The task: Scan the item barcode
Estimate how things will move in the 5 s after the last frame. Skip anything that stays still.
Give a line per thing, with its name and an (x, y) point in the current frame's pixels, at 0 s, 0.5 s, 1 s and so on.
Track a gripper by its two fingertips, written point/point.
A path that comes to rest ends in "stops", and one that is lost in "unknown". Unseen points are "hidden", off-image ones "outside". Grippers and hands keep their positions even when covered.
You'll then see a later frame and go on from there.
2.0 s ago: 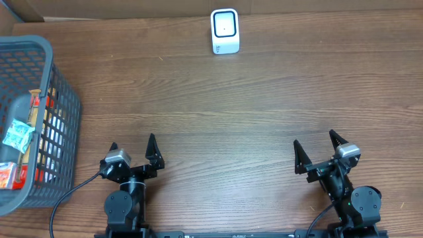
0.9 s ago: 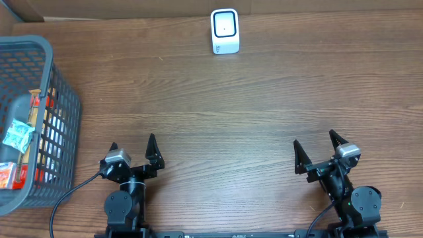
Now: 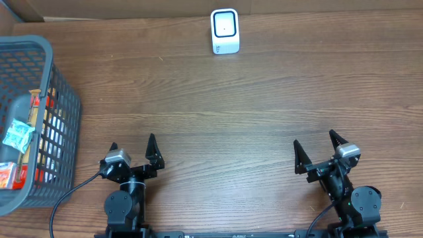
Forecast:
teal snack packet: (18, 135) (18, 135) (18, 135) (18, 135) hidden hidden hidden (18, 135) (19, 136) (41, 122) (94, 87)
left gripper: (114, 143)/(152, 134) (114, 143)/(152, 134) (110, 136)/(152, 130) (86, 100)/(147, 97) (32, 78)/(92, 68) (4, 85)/(51, 72) (5, 106)/(40, 96) (6, 127)/(30, 120) (11, 134)/(28, 130) (34, 125)/(49, 123) (82, 97)/(101, 96)

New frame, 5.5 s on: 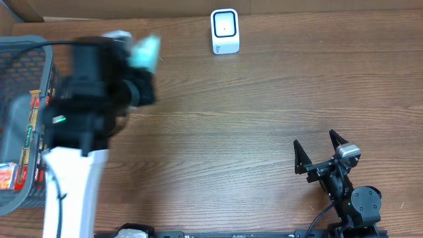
teal snack packet: (144, 55) (184, 88) (217, 119) (245, 145) stops
left gripper: (127, 71)/(149, 71) (170, 96)/(190, 98) (206, 117)/(224, 122) (237, 136)/(253, 143) outside outside outside (5, 132)/(31, 124) (14, 127)/(35, 120) (21, 128)/(39, 125) (19, 128)/(36, 127)

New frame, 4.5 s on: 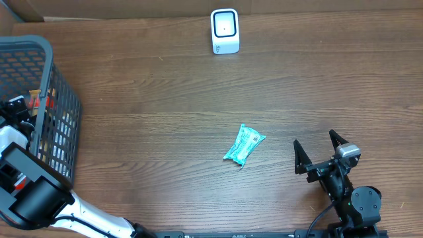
red and tan spaghetti pack: (32, 140) (26, 141) (10, 115) (63, 115) (115, 118) (159, 129) (204, 139) stops
left gripper: (21, 128)/(40, 126) (18, 128)/(36, 127) (0, 116)/(18, 109) (50, 117)/(74, 114) (99, 119)/(128, 119) (148, 125)/(172, 127) (197, 131)/(215, 134) (178, 112)/(215, 117) (100, 62)/(148, 62) (0, 96)/(11, 89) (1, 112)/(24, 107)

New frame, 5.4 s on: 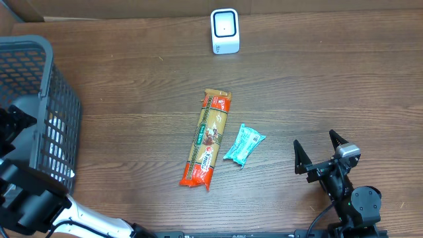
white tube with gold cap: (56, 147) (53, 147) (50, 148) (44, 145) (29, 123) (13, 102) (54, 107) (109, 118) (165, 129) (178, 131) (180, 130)
left gripper: (1, 126)/(34, 120) (10, 130)/(35, 125) (18, 134)/(35, 130) (23, 133)/(34, 129) (13, 113)/(23, 108) (2, 93)/(13, 86) (44, 100)/(57, 95) (100, 113)/(116, 112) (155, 127)/(174, 128) (162, 124)/(185, 127) (113, 112)/(142, 114)

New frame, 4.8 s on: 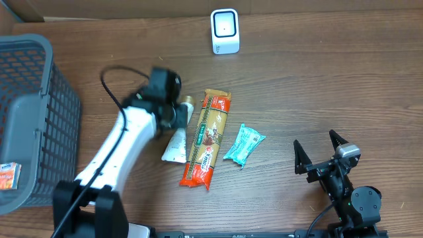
left gripper: (159, 120)/(185, 124) (45, 100)/(77, 99) (3, 115)/(34, 106) (7, 150)/(33, 137) (6, 168)/(30, 158) (3, 173)/(27, 166) (3, 172)/(26, 166) (2, 170)/(25, 163) (4, 169)/(27, 161) (5, 167)/(28, 158) (6, 167)/(29, 158)

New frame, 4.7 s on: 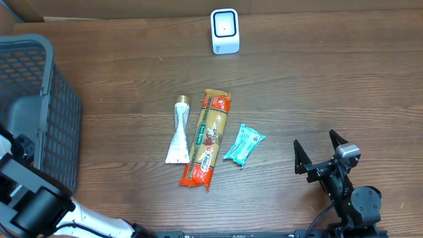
small orange packet: hidden hidden hidden hidden (131, 99) (156, 132) (161, 138) stops
left gripper: (5, 167)/(29, 157) (6, 167)/(29, 158) (24, 153)/(46, 147) (73, 122)/(95, 119) (118, 102)/(140, 102) (145, 132)/(164, 132) (112, 114)/(149, 114) (59, 105)/(116, 102) (46, 111)/(106, 107) stops

